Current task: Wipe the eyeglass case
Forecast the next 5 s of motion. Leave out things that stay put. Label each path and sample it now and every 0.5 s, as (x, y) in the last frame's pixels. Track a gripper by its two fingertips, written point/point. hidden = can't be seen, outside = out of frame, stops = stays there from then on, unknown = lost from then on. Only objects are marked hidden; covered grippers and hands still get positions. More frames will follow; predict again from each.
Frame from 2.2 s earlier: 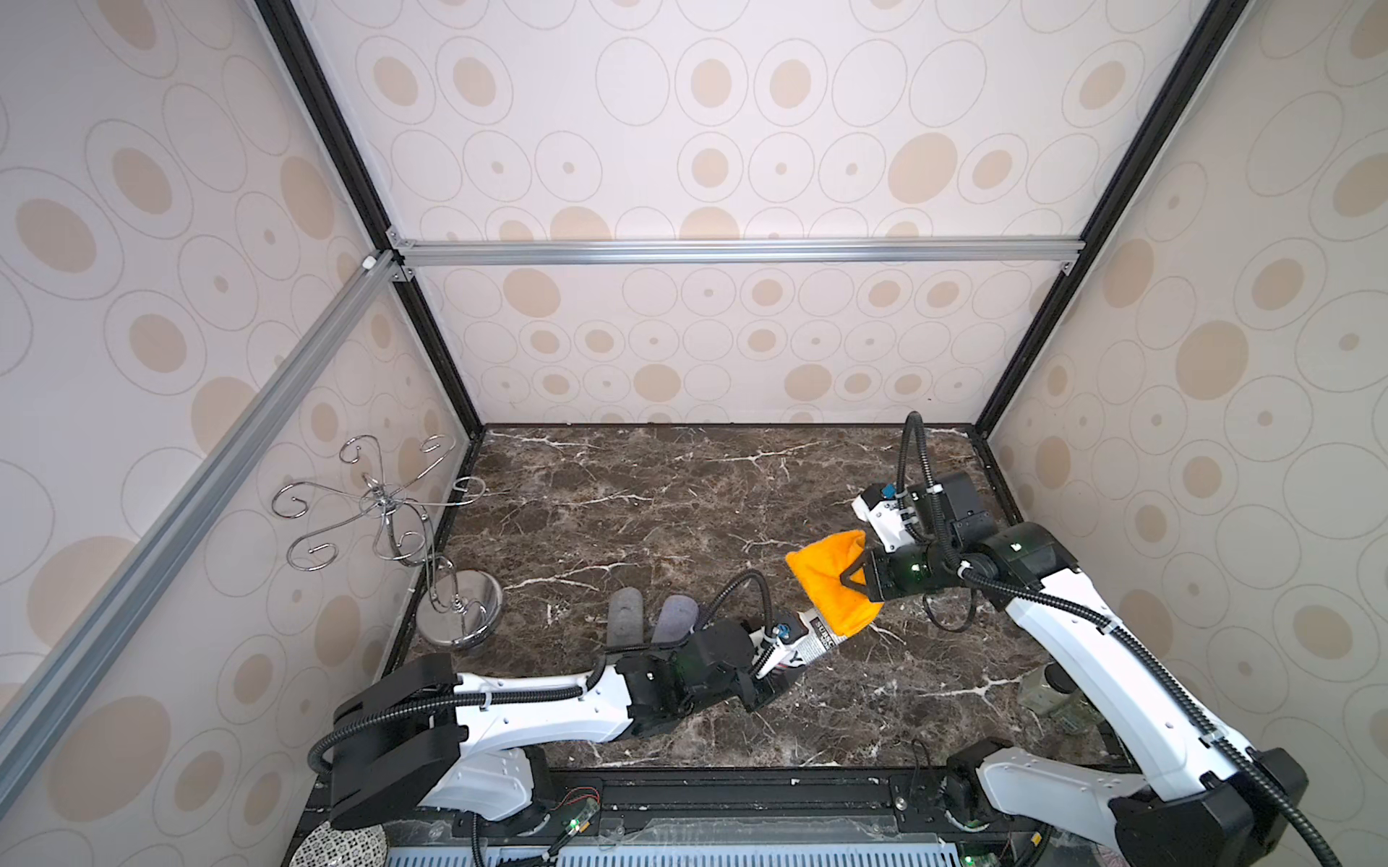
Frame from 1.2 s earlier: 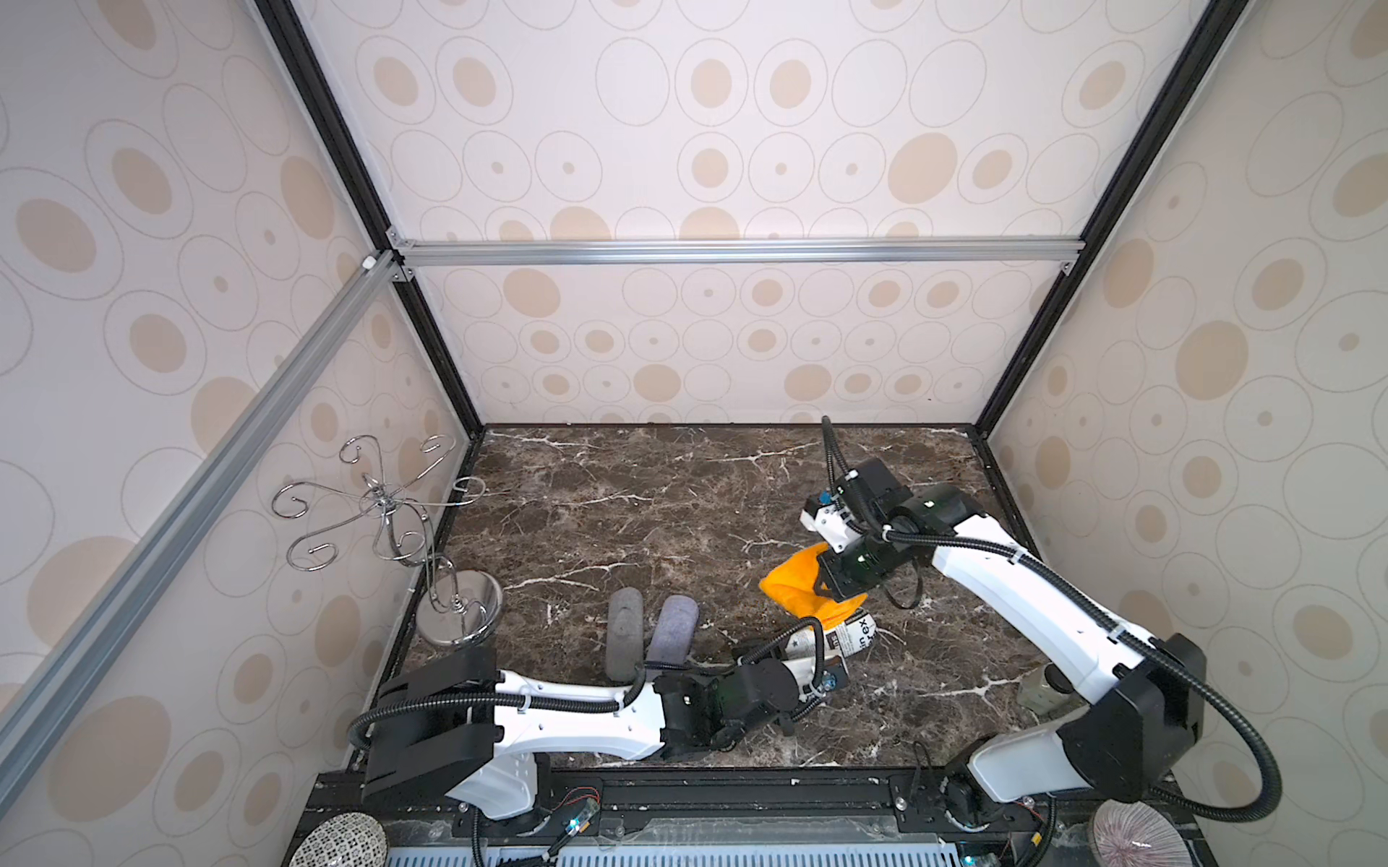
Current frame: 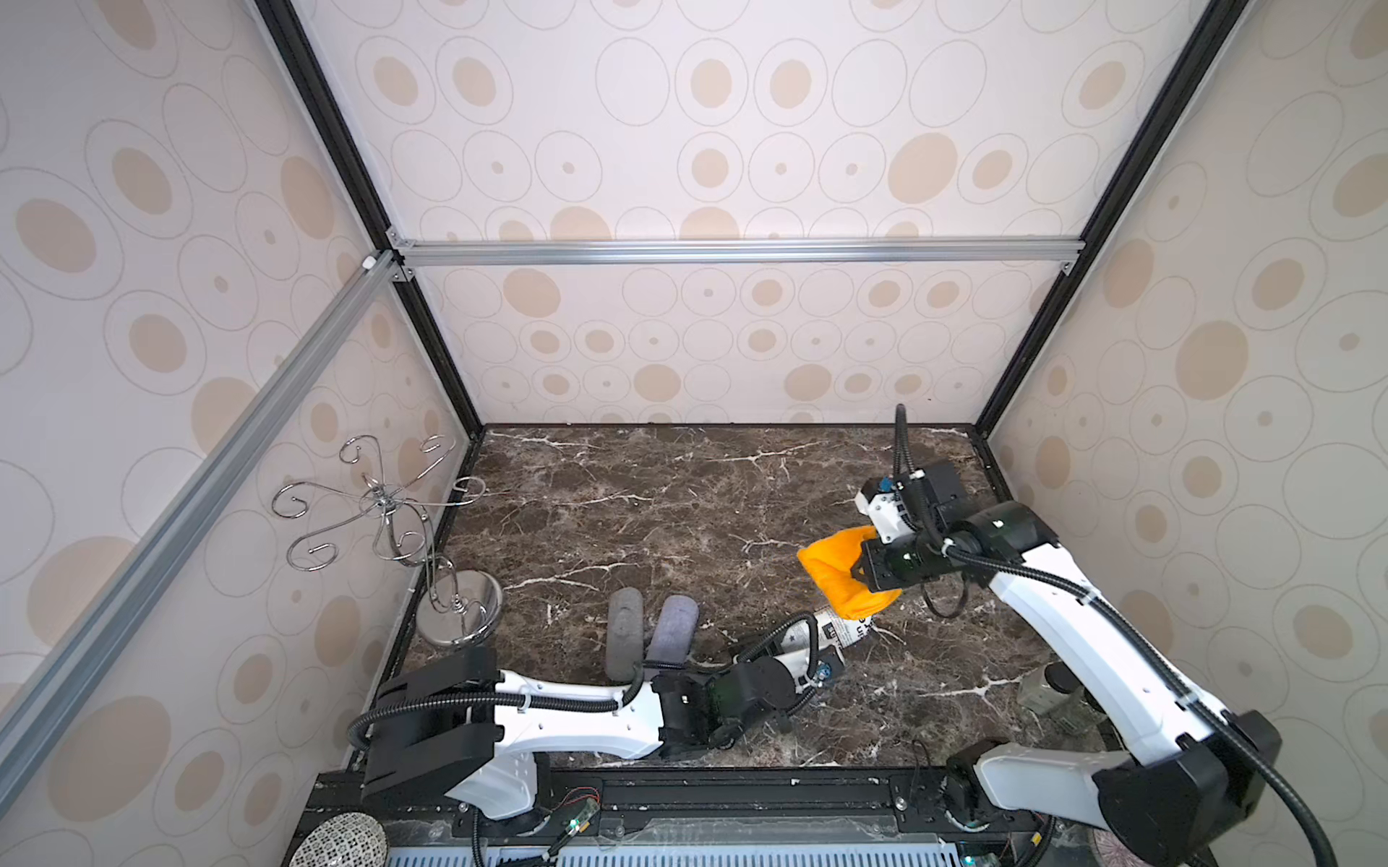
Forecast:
orange cloth: (848, 572) (856, 599) (861, 616) stops
white printed eyeglass case: (831, 635) (787, 617) (761, 608) (762, 609) (765, 608) (769, 606) (771, 605) stops
left gripper: (807, 635)/(824, 657) (769, 619)/(793, 632) (745, 609)/(777, 618) (744, 609)/(782, 618) (746, 606)/(787, 617) (757, 599)/(789, 618) (771, 594)/(785, 623) (774, 594)/(778, 625) (776, 594)/(774, 626) (772, 596)/(775, 626) (763, 601)/(776, 625)
right gripper: (850, 568)/(854, 574) (858, 594)/(861, 600) (863, 610)/(865, 616) stops

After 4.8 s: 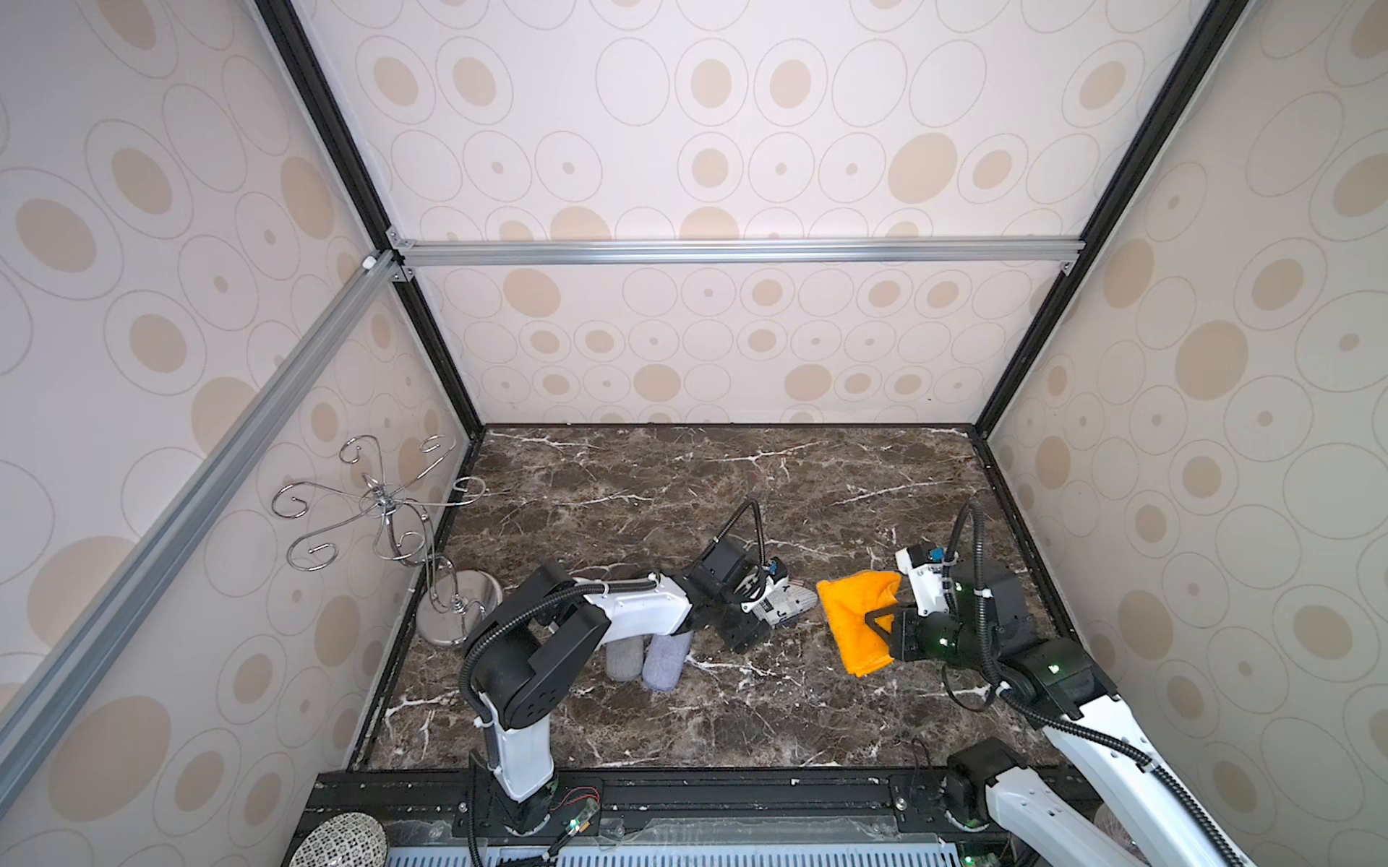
orange cloth: (861, 620) (857, 622) (857, 622) (863, 622) (879, 622) (887, 621) (886, 619) (886, 617) (879, 614) (854, 607) (841, 599)
white printed eyeglass case: (781, 607) (779, 609) (777, 609) (784, 612) (801, 621) (815, 627) (814, 618) (812, 612) (811, 616) (808, 625) (803, 630)
left gripper: (763, 600)/(776, 624) (763, 603)/(776, 626) (761, 603)/(777, 626) (766, 605)/(782, 629) (782, 614)/(797, 638) (795, 621)/(811, 645) (793, 615)/(811, 638) (792, 610)/(811, 633) (791, 613)/(810, 635) (789, 623)/(806, 645) (783, 627)/(801, 649)
right gripper: (863, 613)/(865, 620) (859, 613)/(861, 620) (860, 613)/(862, 620) (866, 613)/(868, 620) (881, 615)/(883, 622) (890, 617)/(892, 623) (889, 613)/(891, 620) (890, 610)/(892, 617) (881, 608)/(883, 614) (854, 601)/(856, 607) (840, 594)/(842, 601)

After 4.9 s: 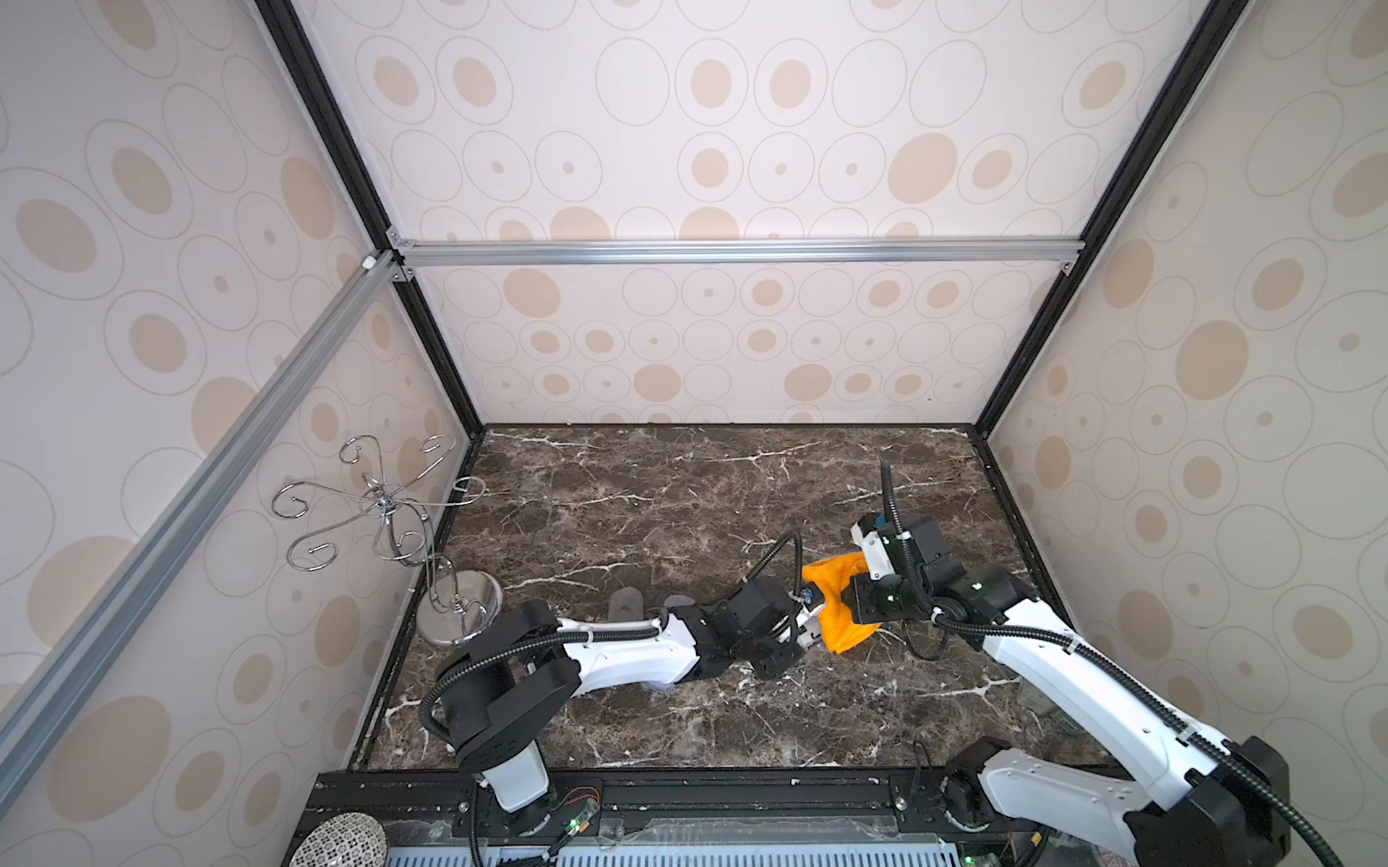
orange cloth: (844, 598) (833, 602) (826, 604) (812, 611) (803, 615) (801, 612) (802, 605) (804, 600) (802, 603) (799, 612) (807, 614)
white printed eyeglass case: (805, 629) (796, 634) (792, 635) (788, 635) (783, 635) (781, 635) (781, 633) (778, 632) (774, 625) (766, 607) (766, 596)
left gripper: (785, 626)/(802, 648) (776, 632)/(793, 654) (773, 633)/(790, 655) (769, 633)/(787, 655) (765, 633)/(782, 655) (761, 633)/(779, 654) (761, 631)/(779, 653) (759, 629)/(776, 651) (755, 624)/(772, 645) (749, 609)/(764, 629) (748, 600)/(764, 619)
right gripper: (841, 594)/(844, 600) (832, 596)/(835, 602) (825, 600)/(827, 607) (813, 608)/(816, 614) (805, 610)/(809, 617) (803, 608)/(807, 614) (804, 601)/(807, 607) (807, 596)/(809, 602) (806, 599)/(810, 605) stops

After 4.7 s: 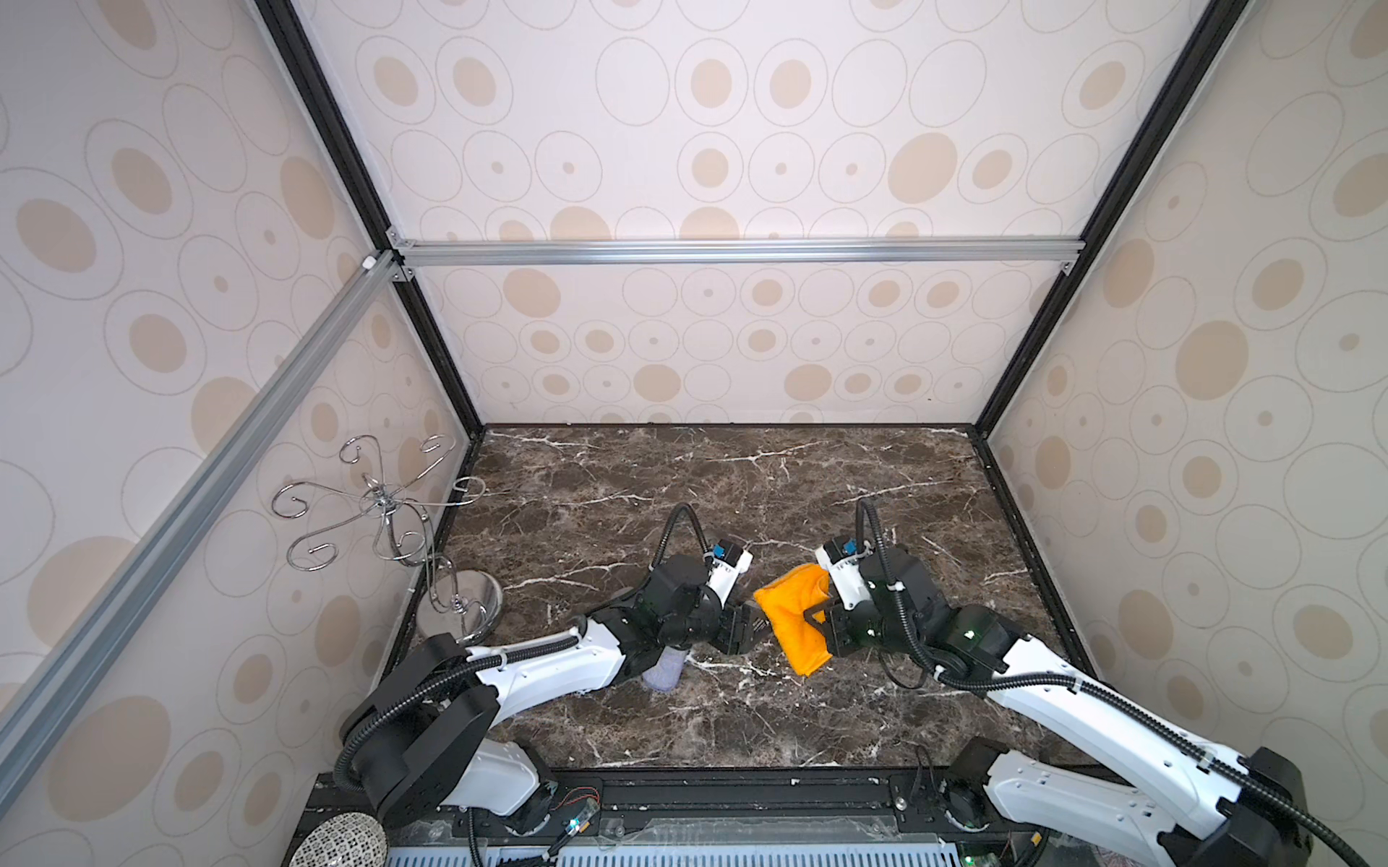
orange cloth: (798, 616) (812, 612) (826, 609) (802, 631) (807, 629) (800, 637) (821, 621) (820, 618) (800, 638) (837, 610) (831, 605)
white printed eyeglass case: (763, 600) (768, 594) (772, 587) (787, 574) (792, 581) (792, 585) (786, 599) (780, 608) (779, 610) (777, 618) (769, 626)
left gripper: (746, 603)/(761, 622) (749, 598)/(767, 617) (753, 594)/(772, 611) (768, 581)/(787, 596) (770, 586)/(792, 603) (770, 592)/(792, 609) (760, 607)/(780, 623) (754, 618)/(776, 632) (754, 621)/(776, 634) (751, 629)/(771, 643) (747, 637)/(768, 650)
right gripper: (802, 611)/(805, 618) (814, 607)/(817, 613) (826, 603)/(828, 609) (802, 622)/(805, 629) (807, 617)/(809, 624) (800, 624)/(802, 631) (821, 611)/(824, 617) (820, 609)/(822, 616) (797, 624)/(799, 630) (836, 603)/(838, 610) (833, 599)/(836, 605)

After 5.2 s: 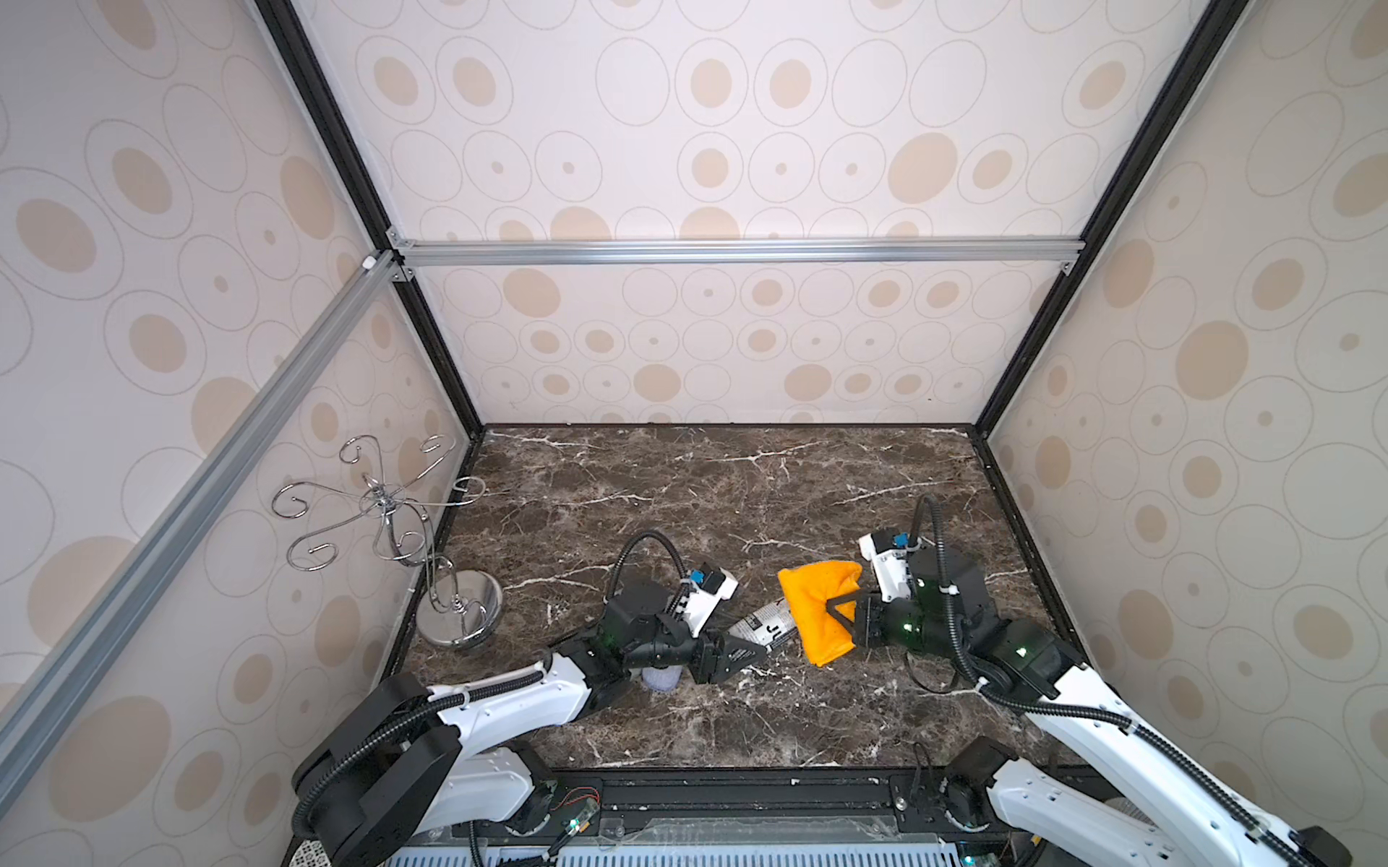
orange cloth: (822, 607) (826, 600) (833, 600) (827, 603) (843, 585) (822, 574) (787, 582) (778, 588) (768, 594) (799, 587) (772, 590)
white printed eyeglass case: (766, 629) (766, 633) (774, 642) (772, 641) (781, 640) (792, 641) (801, 646) stops
left gripper: (746, 639)/(768, 652) (744, 646)/(766, 659) (750, 655)/(772, 670) (751, 650)/(772, 666) (755, 649)/(774, 667) (768, 644)/(786, 668) (777, 646)/(796, 668) stops
right gripper: (826, 600)/(828, 607) (831, 594)/(833, 600) (835, 598)/(837, 605) (834, 599)/(836, 605) (849, 581)/(852, 587) (828, 570)/(832, 576) (790, 578)/(794, 584) (780, 585)/(784, 591) (770, 592)/(774, 598) (799, 585)/(803, 591) (772, 587)/(776, 594)

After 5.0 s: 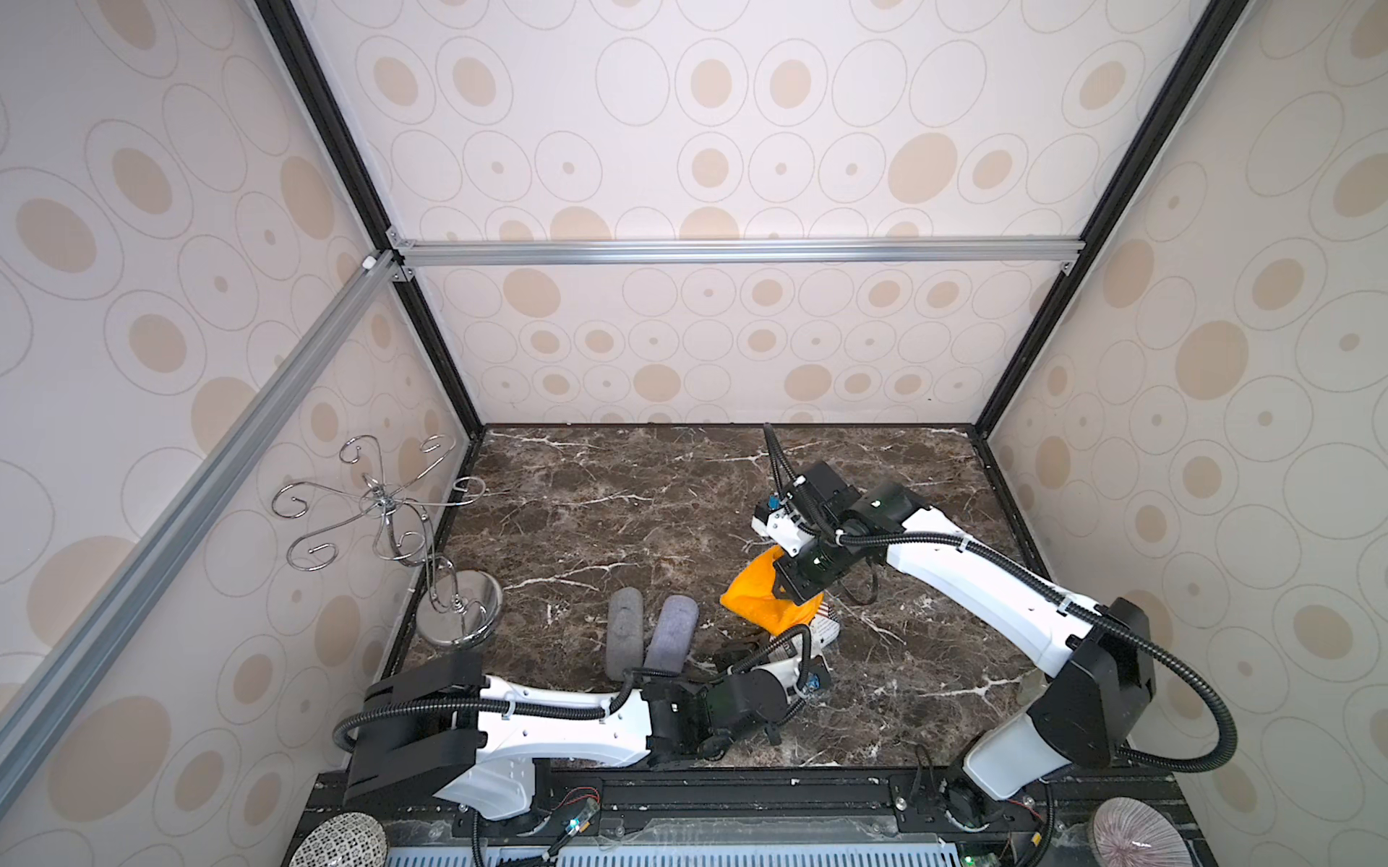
orange cloth: (772, 590) (841, 586) (841, 594) (833, 579) (796, 594) (815, 587) (841, 585) (866, 582) (891, 579) (874, 604) (862, 616)
white printed eyeglass case: (805, 648) (792, 634) (763, 590) (785, 568) (789, 548) (783, 557) (776, 565) (770, 573) (763, 581) (754, 571) (753, 574)
left gripper: (783, 648)/(800, 672) (769, 639)/(789, 658) (744, 603)/(768, 615) (763, 579)/(785, 590) (766, 564)/(787, 574) (759, 572)/(781, 583) (755, 579)/(776, 590) (750, 587)/(772, 598) (746, 594)/(768, 605) (738, 579)/(766, 587) (736, 577)/(773, 583)
right gripper: (772, 587)/(776, 594) (844, 582)/(848, 588) (846, 590)/(848, 597) (828, 572)/(831, 579) (789, 577)/(792, 583) (811, 579)/(813, 585) (839, 578)/(841, 585) (867, 577)/(868, 584) (896, 577)/(896, 583) (880, 600)/(880, 606) (869, 612)/(871, 618)

